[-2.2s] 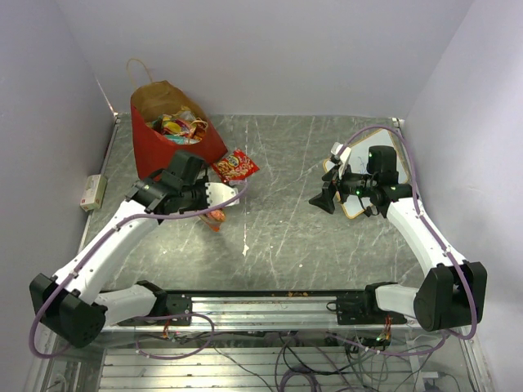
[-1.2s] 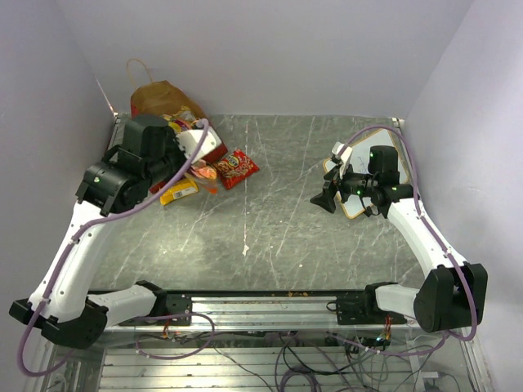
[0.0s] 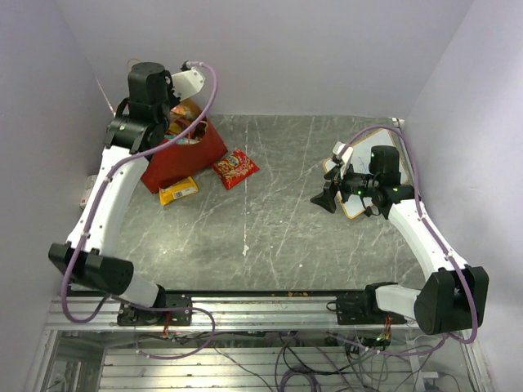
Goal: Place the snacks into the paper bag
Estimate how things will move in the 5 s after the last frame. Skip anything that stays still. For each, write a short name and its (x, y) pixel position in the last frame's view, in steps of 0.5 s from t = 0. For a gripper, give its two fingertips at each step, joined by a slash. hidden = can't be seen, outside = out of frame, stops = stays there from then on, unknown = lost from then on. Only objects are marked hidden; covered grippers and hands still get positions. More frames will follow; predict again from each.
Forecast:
orange snack packet: (181, 117) (182, 116) (174, 125) (169, 129) (170, 130) (167, 132) (163, 133) (161, 134) stops
robot's left gripper: (145, 90)/(145, 90) (157, 90)/(157, 90) (146, 115)/(146, 115) (139, 120)/(139, 120) (147, 124)/(147, 124) (144, 115)/(148, 125) (132, 95)/(146, 115) (147, 98)/(166, 111) (154, 126)/(171, 138) (151, 110)/(173, 124) (148, 99)/(176, 115)

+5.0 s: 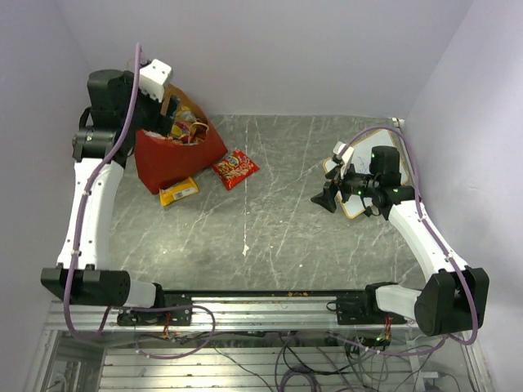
red snack packet: (235, 168) (235, 168) (235, 168) (235, 169) (233, 169) (234, 171) (240, 176) (251, 175) (261, 180) stops
robot's left gripper: (149, 100)/(177, 116) (173, 143)/(195, 162) (152, 161)/(180, 176) (136, 160)/(167, 171) (141, 163)/(171, 175) (146, 163)/(175, 176) (158, 168)/(183, 184) (185, 167)/(202, 188) (232, 167)/(243, 188) (252, 176)/(258, 187) (255, 184)/(255, 184)
robot's right gripper: (311, 198)/(325, 176) (301, 196)/(315, 176) (263, 180)/(275, 163) (248, 169)/(261, 159) (243, 169)/(255, 160) (243, 171)/(247, 168) (251, 173)/(251, 173) (267, 167)/(267, 166) (278, 174)/(278, 172) (282, 174)/(282, 172) (283, 178)/(283, 168)

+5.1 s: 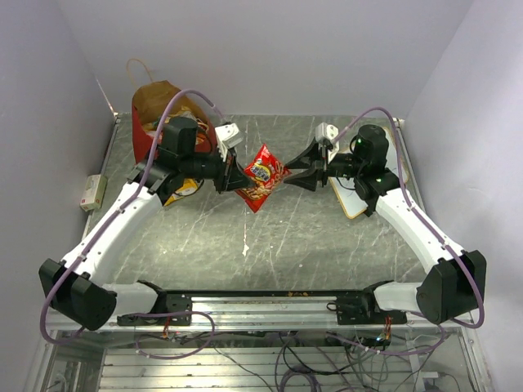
red snack packet: (261, 178) (224, 148) (172, 100) (160, 86) (161, 102) (172, 115) (177, 123) (181, 130) stops
robot's left gripper: (254, 183)/(254, 183) (230, 170)/(231, 170) (168, 119)/(169, 119) (158, 100)/(159, 100) (164, 98)/(165, 98) (173, 107)/(173, 107) (184, 118)/(185, 118) (184, 120)/(198, 118) (166, 107)/(194, 108) (143, 122)/(174, 132) (140, 159)/(170, 172)
robot's right gripper: (284, 179)/(285, 166) (289, 181)/(291, 162) (289, 183)/(291, 163) (289, 185)/(291, 165) (289, 188)/(291, 168) (289, 188)/(291, 167) (290, 186)/(293, 166) (293, 184)/(298, 160) stops

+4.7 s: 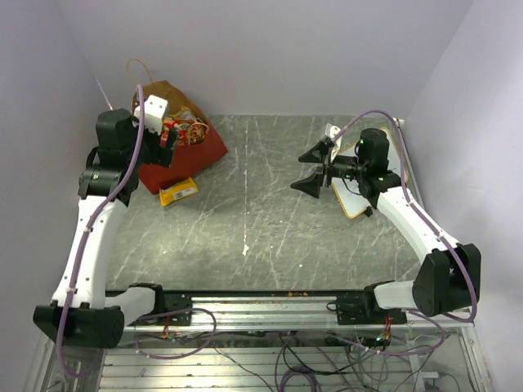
yellow snack packet: (178, 191) (178, 191) (178, 191) (178, 191) (178, 191) (178, 191) (178, 191) (178, 191) (173, 191) (159, 188) (149, 175)
robot's left gripper: (138, 134)/(170, 146) (147, 174)/(175, 190) (156, 196)/(179, 214) (146, 207)/(169, 217) (147, 205)/(166, 207) (151, 208)/(166, 204) (160, 203)/(169, 199) (166, 203)/(169, 201) (164, 201)/(164, 201) (149, 192)/(149, 192) (129, 184)/(129, 184)
robot's right gripper: (291, 184)/(298, 159) (295, 185)/(306, 161) (307, 194)/(320, 172) (307, 195)/(319, 172) stops

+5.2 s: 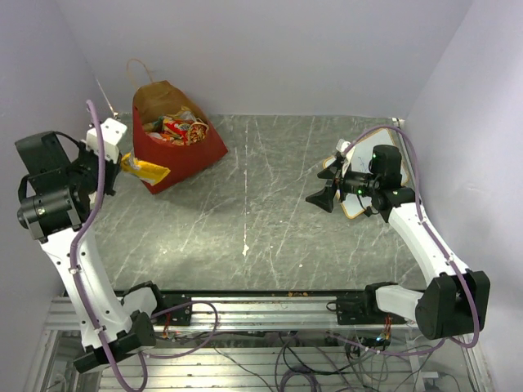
yellow snack packet: (145, 169) (138, 118) (169, 102) (183, 112) (187, 118) (181, 123) (174, 126) stops
robot's left gripper: (121, 166)/(121, 166) (113, 117)/(113, 117) (151, 100)/(151, 100) (169, 112)/(169, 112) (175, 115)/(178, 116) (153, 105)/(175, 114) (126, 110)/(160, 119) (119, 137)/(154, 143) (117, 144)/(154, 150) (113, 140)/(150, 144) (118, 151)/(153, 155)
robot's right gripper: (306, 198)/(317, 175) (306, 198)/(318, 174) (306, 198)/(318, 174) (306, 198)/(318, 174) (306, 198)/(318, 174) (307, 196)/(319, 174) (319, 177)/(339, 159) (336, 155)/(365, 143) (347, 153)/(379, 141) (345, 162)/(377, 151) (346, 165)/(378, 153)

